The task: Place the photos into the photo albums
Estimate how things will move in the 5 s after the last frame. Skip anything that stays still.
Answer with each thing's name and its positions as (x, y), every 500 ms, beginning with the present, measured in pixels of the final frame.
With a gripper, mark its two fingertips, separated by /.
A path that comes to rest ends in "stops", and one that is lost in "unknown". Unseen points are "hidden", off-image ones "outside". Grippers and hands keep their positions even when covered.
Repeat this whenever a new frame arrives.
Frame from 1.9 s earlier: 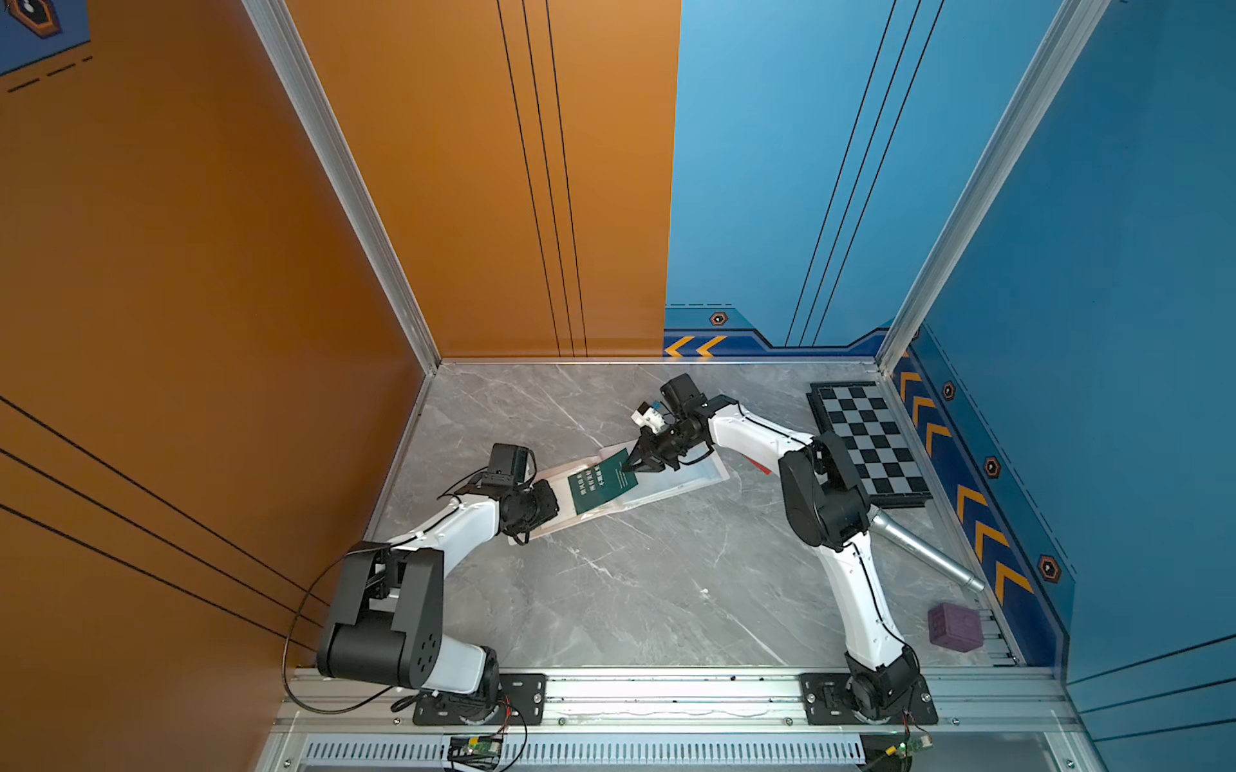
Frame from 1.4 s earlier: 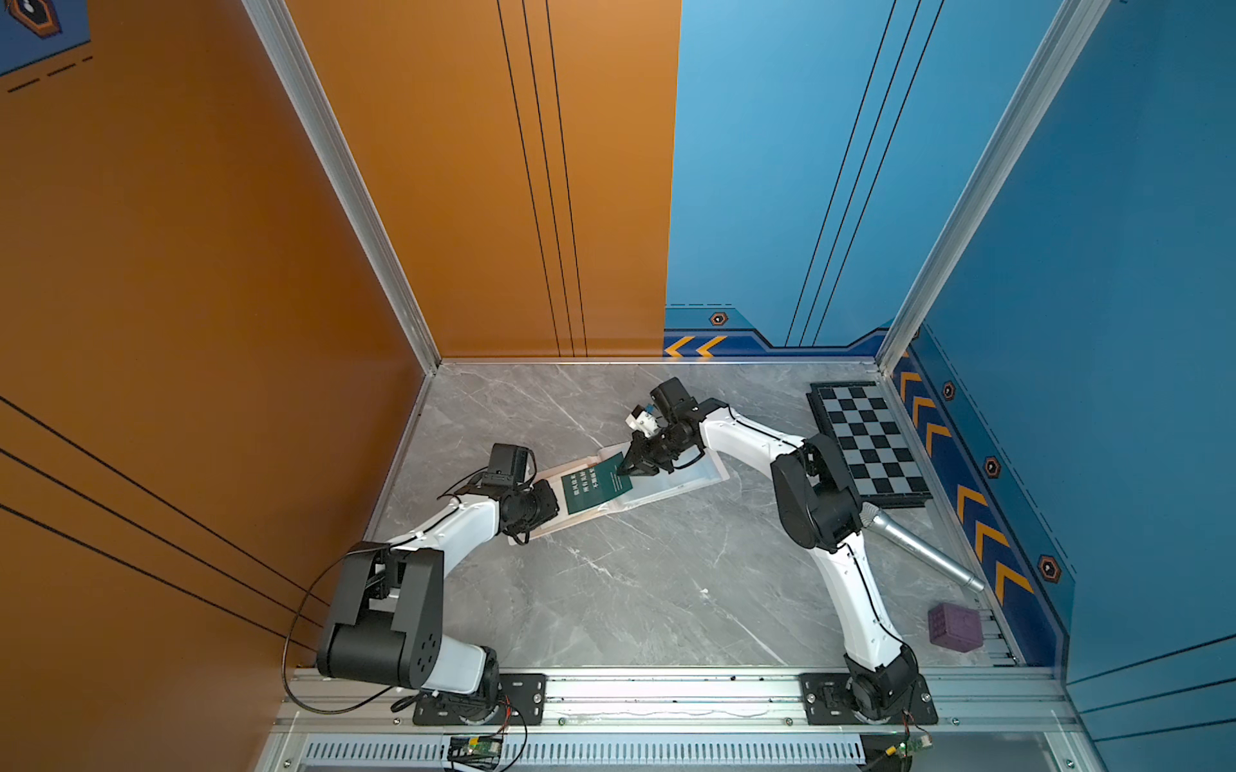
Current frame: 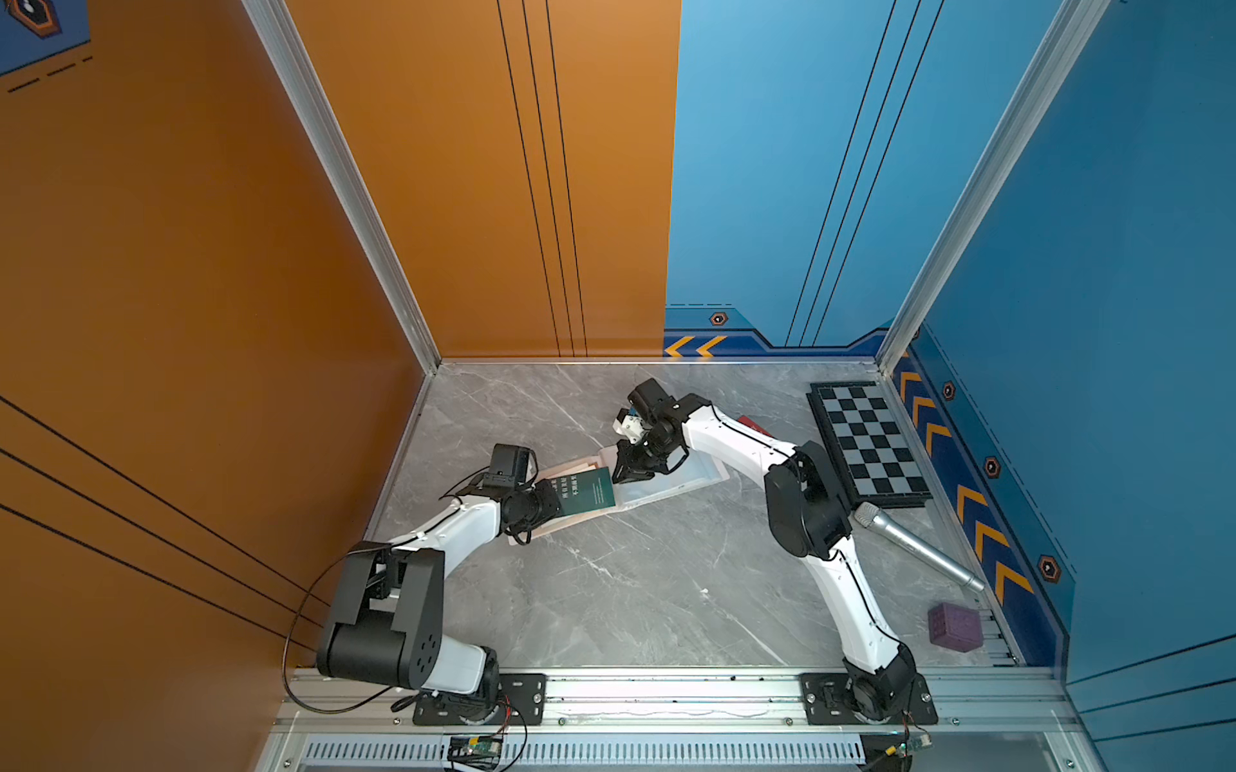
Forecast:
green photo card: (579, 492) (577, 494) (556, 500) stops
red photo card: (755, 444) (755, 444) (755, 444) (755, 444) hidden (755, 444) (755, 444) (781, 492) (796, 515) stops
robot's left gripper: (550, 511)/(560, 505) (552, 511)/(562, 506) (554, 512)/(564, 507) (559, 510)/(569, 504) (581, 504)/(591, 499) (614, 488)/(625, 485) (636, 487)/(646, 485) (644, 486)/(655, 484) (682, 464)/(693, 462) (741, 468)/(750, 467) (767, 478)/(777, 477)
robot's right gripper: (613, 481)/(618, 481) (612, 485)/(615, 485) (586, 493)/(589, 493) (596, 481)/(599, 481) (641, 441)/(645, 441) (725, 408)/(730, 410) (724, 409)/(729, 411) (749, 456)/(754, 459) (764, 460)/(768, 463) (800, 496)/(809, 510) (812, 517)/(821, 539)

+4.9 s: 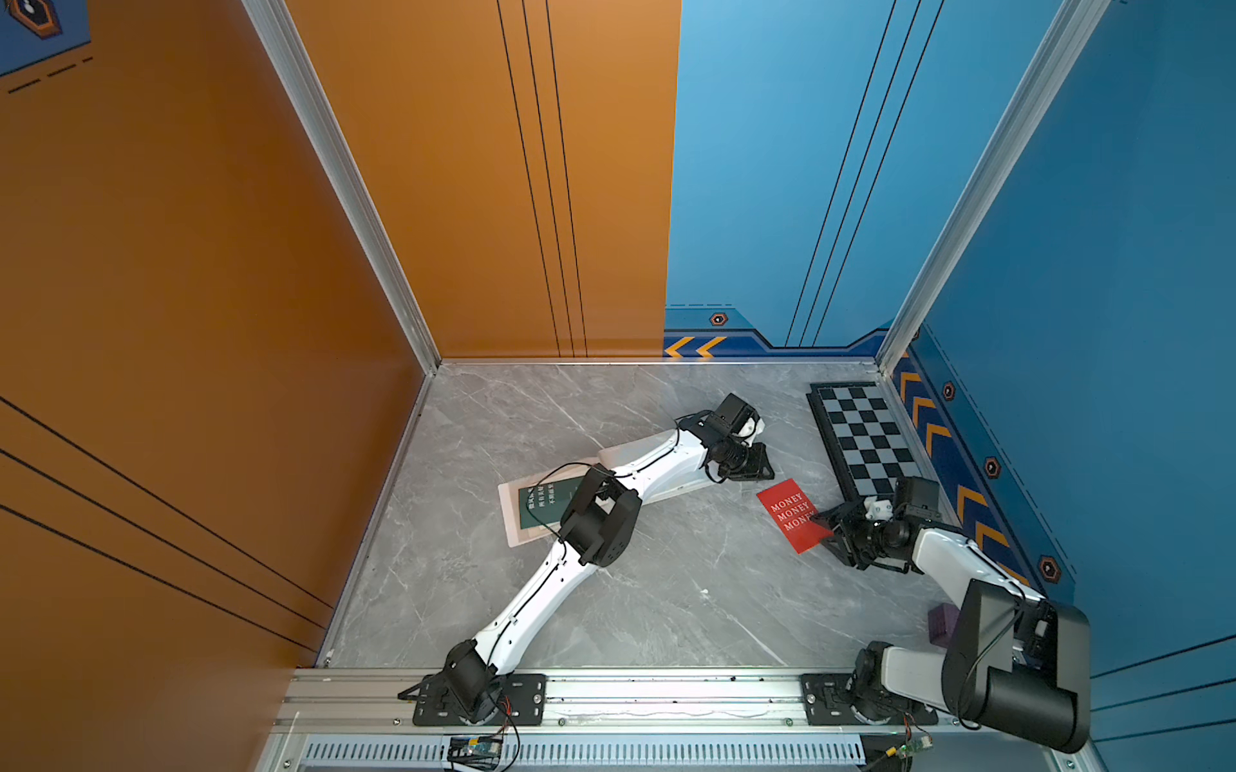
red photo card: (796, 515) (796, 515) (796, 515) (796, 510) (796, 482) (817, 470) (817, 467) (815, 467) (810, 462) (797, 437) (778, 404)
robot's left gripper: (766, 477)/(775, 476) (771, 482)/(780, 482) (770, 487)/(779, 486) (766, 491)/(775, 491) (764, 493)/(773, 493) (764, 493)/(773, 493) (762, 487)/(772, 487) (769, 476)/(779, 475) (762, 486)/(772, 486) (756, 479)/(766, 479) (722, 426)/(734, 424)
robot's right gripper: (811, 518)/(820, 539) (814, 511)/(823, 533) (806, 515)/(821, 541) (802, 514)/(816, 539) (811, 472)/(825, 496) (807, 454)/(820, 476) (831, 471)/(846, 495) (823, 475)/(836, 493) (824, 474)/(826, 478) (827, 462)/(827, 463) (792, 409)/(792, 409)

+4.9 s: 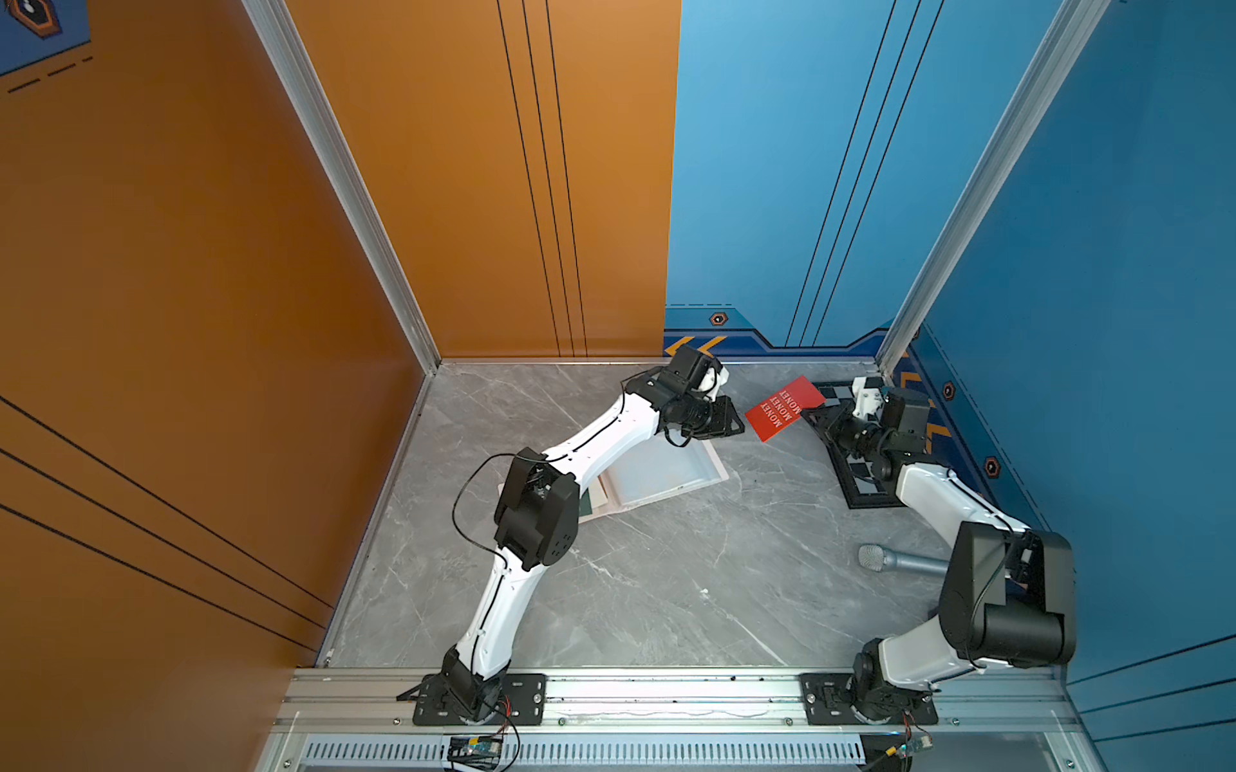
red photo card: (784, 407) (752, 393) (721, 379) (715, 376) (686, 385) (657, 394) (607, 436) (577, 479) stops
robot's left gripper: (733, 431)/(744, 429) (701, 433)/(713, 428) (694, 409)/(703, 402) (693, 396)/(701, 390) (694, 390)/(694, 390) (657, 395)/(657, 395) (585, 453)/(585, 453) (558, 500)/(558, 500) stops
robot's right gripper: (802, 412)/(802, 412) (772, 396)/(772, 396) (740, 389)/(740, 389) (736, 386)/(736, 386) (731, 383)/(731, 384) (727, 393)/(726, 398) (717, 417)/(719, 422) (690, 437)/(694, 442) stops

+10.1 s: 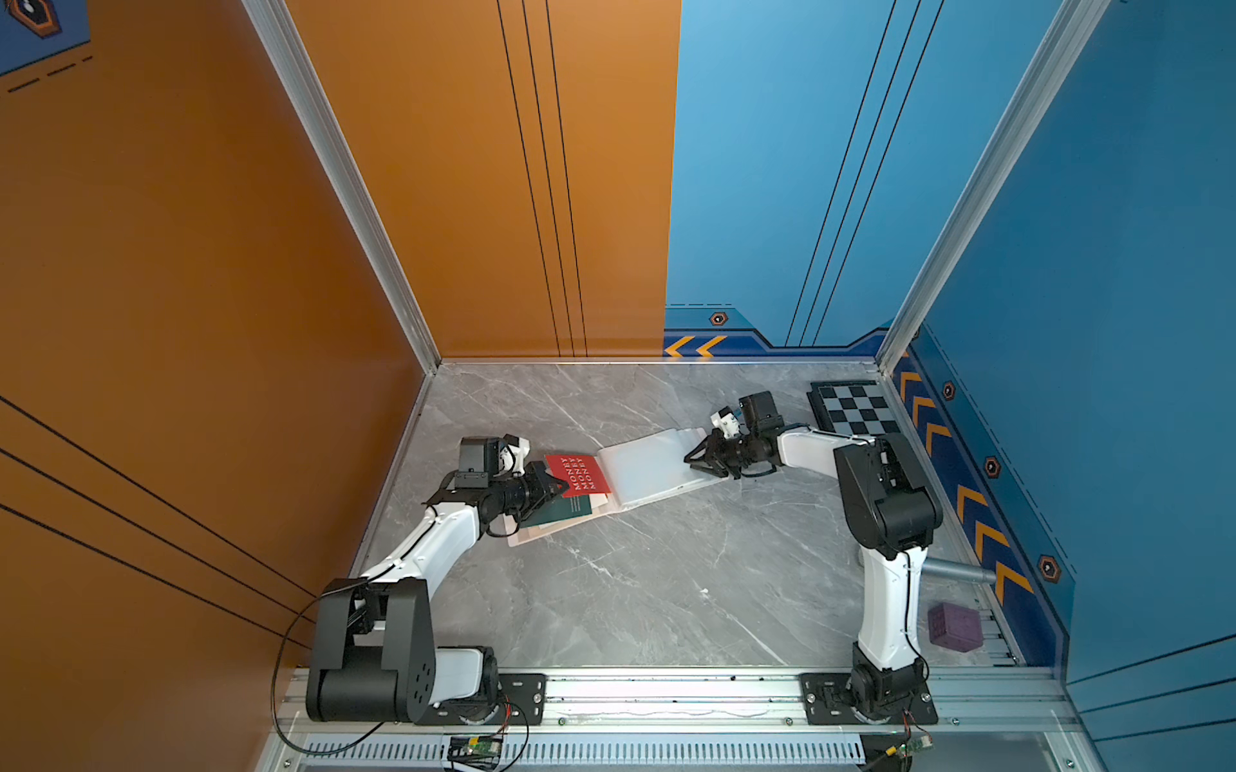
red photo card: (572, 475) (575, 469) (577, 474) (579, 479) (595, 487) (616, 484) (642, 475) (655, 471) stops
robot's left gripper: (568, 486)/(568, 486) (568, 481)/(568, 481) (565, 485)/(565, 485) (565, 492)/(565, 492) (575, 504)/(575, 504) (598, 501)/(599, 500) (622, 494)/(634, 483) (626, 496)/(640, 484) (627, 493)/(641, 480) (630, 485)/(638, 478) (627, 482)/(630, 481)
robot's right gripper: (685, 460)/(691, 465) (685, 462)/(691, 467) (685, 461)/(691, 467) (685, 463)/(691, 468) (685, 461)/(691, 466) (685, 462)/(691, 467) (685, 462)/(691, 467) (672, 464)/(678, 469) (647, 479)/(653, 483) (657, 473)/(663, 477) (703, 435)/(709, 440)

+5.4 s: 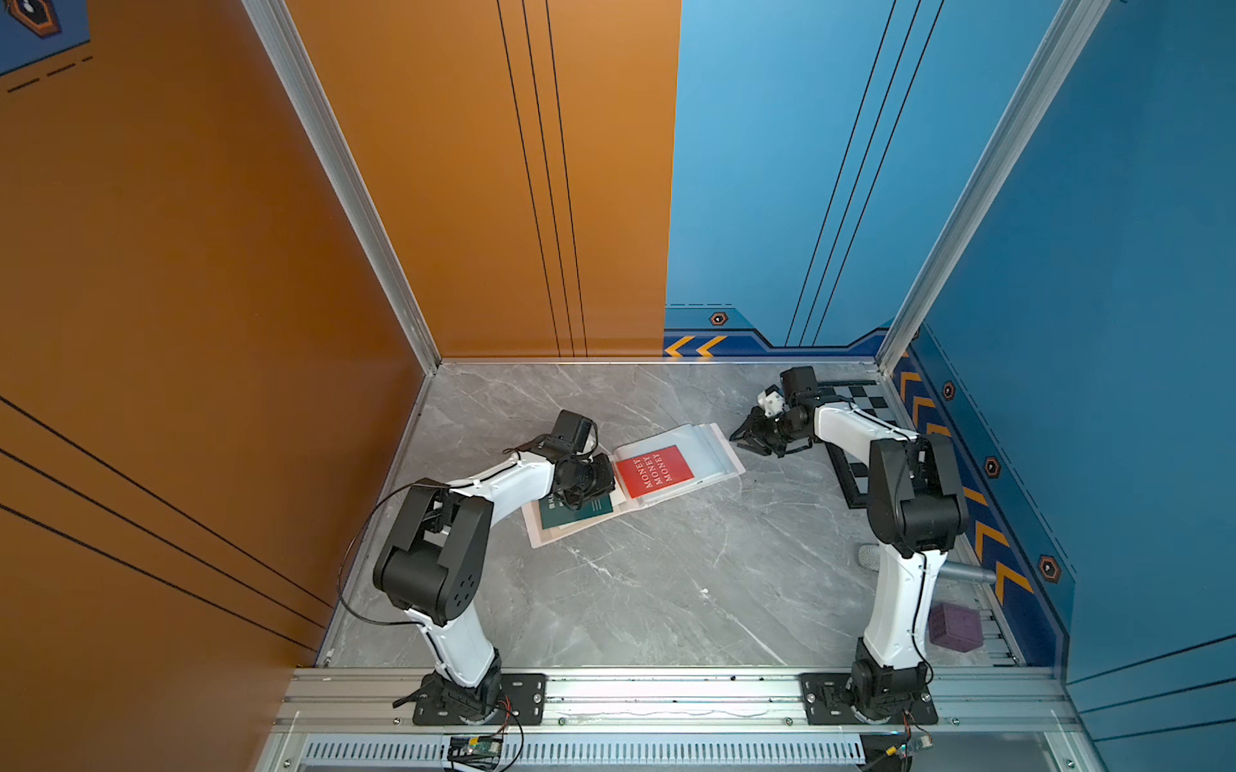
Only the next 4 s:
robot's left gripper: (613, 489)/(615, 488) (633, 485)/(634, 484) (626, 482)/(634, 480) (633, 481)/(640, 478) (635, 483)/(640, 482) (635, 483)/(640, 482) (630, 465)/(641, 462) (575, 489)/(586, 483) (550, 500)/(560, 493)
robot's right gripper: (730, 439)/(737, 444) (731, 444)/(737, 449) (732, 448)/(741, 453) (733, 450)/(742, 455) (726, 451)/(734, 457) (719, 455)/(726, 462) (694, 460)/(710, 473) (621, 496)/(635, 512) (610, 506)/(621, 524)

